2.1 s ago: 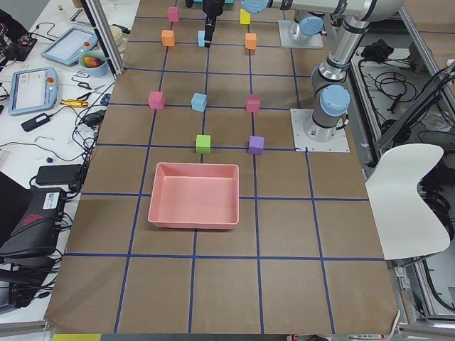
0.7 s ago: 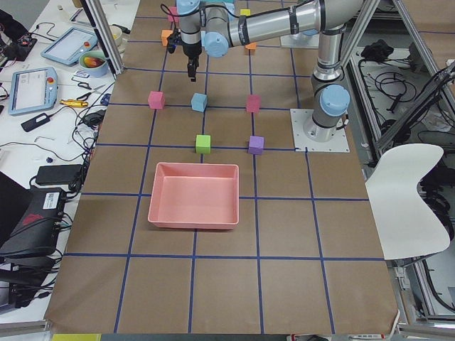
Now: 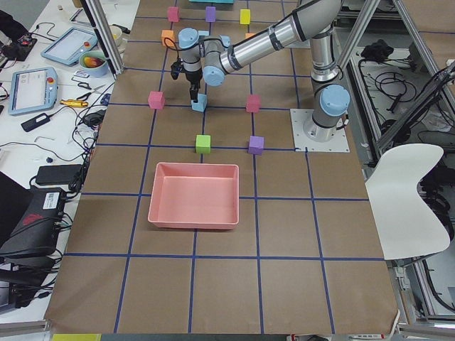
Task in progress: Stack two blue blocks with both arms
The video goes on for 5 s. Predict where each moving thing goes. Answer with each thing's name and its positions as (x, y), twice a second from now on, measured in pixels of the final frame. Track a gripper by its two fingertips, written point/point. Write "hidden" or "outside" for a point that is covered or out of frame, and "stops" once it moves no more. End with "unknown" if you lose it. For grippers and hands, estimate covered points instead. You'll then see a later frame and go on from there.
light blue block: (199, 102) (199, 102) (199, 102) (199, 102) (199, 102) (198, 102) (198, 101) (197, 99) (196, 94) (197, 88) (201, 77)
robot's left gripper: (196, 102)/(198, 89) (200, 107)/(202, 94) (198, 109)/(201, 96) (198, 109)/(202, 97) (199, 108)/(202, 100) (198, 107)/(201, 99) (198, 106)/(200, 99) (197, 105)/(199, 98) (195, 101)/(198, 93) (197, 95)/(200, 87) (202, 84)/(204, 76)
robot's right gripper: outside (204, 15)/(205, 6) (195, 32)/(196, 22) (197, 40)/(199, 31) (200, 42)/(201, 36) (197, 48)/(199, 42) (204, 62)/(205, 57) (209, 69)/(210, 64) (211, 71)/(212, 66) (207, 70)/(209, 60) (201, 48)/(203, 38)

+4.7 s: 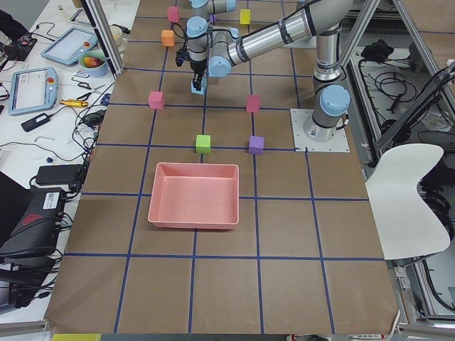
light blue block: (198, 85) (203, 69) (208, 59) (211, 56) (213, 57) stops
robot's left gripper: (199, 90)/(202, 82) (204, 78)/(206, 71) (209, 62)/(210, 55) (212, 61)/(213, 54) (214, 63)/(214, 57) (215, 65)/(215, 58) (215, 65)/(215, 59) (214, 66)/(214, 56) (208, 61)/(208, 50) (205, 60)/(208, 47) (212, 55)/(214, 41)
robot's right gripper: (205, 65)/(206, 55) (202, 31)/(204, 22) (214, 9)/outside outside outside outside stops

